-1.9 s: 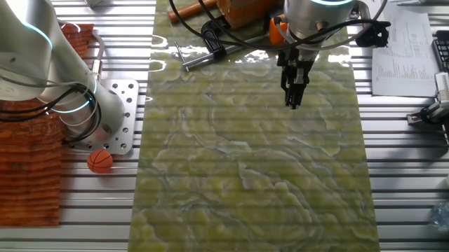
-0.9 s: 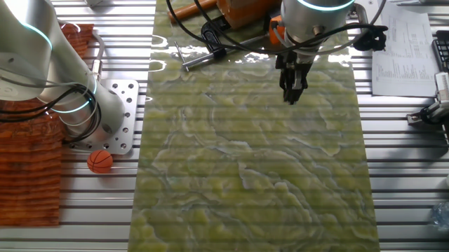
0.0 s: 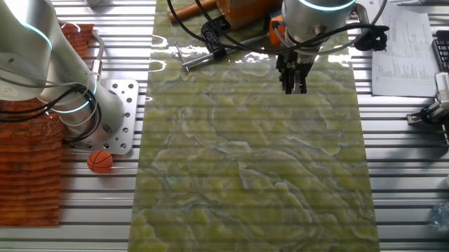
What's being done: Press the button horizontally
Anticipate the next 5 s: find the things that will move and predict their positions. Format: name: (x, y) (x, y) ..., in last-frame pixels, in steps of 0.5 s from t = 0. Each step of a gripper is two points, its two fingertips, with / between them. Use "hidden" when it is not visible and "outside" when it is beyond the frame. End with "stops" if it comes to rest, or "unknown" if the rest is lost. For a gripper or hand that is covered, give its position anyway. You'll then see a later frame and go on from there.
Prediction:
gripper: (285, 88)/(285, 88) (286, 88)/(286, 88) (285, 88)/(285, 88) (286, 88)/(286, 88) (285, 88)/(285, 88) (286, 89)/(286, 89) (287, 90)/(287, 90) (292, 85)/(292, 85) (299, 80)/(299, 80) (304, 73)/(304, 73) (306, 57)/(306, 57)

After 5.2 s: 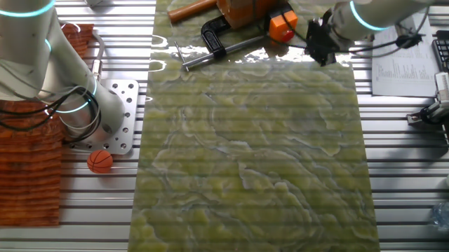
gripper: (307, 52)/(307, 52) (307, 51)/(307, 51) (307, 51)/(307, 51) (303, 49)/(303, 49) (297, 48)/(297, 48) (294, 42)/(294, 42) (291, 40)/(291, 40) (287, 43)/(287, 43) stops

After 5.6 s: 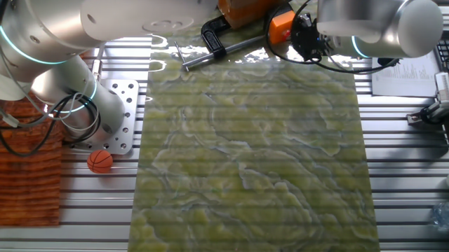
gripper: (286, 41)/(286, 41) (286, 41)/(286, 41) (286, 40)/(286, 40) (285, 39)/(285, 39) (285, 39)/(285, 39) (286, 40)/(286, 40) (291, 47)/(291, 47) (296, 54)/(296, 54) (299, 66)/(299, 66) (293, 82)/(293, 82) (288, 88)/(288, 88)

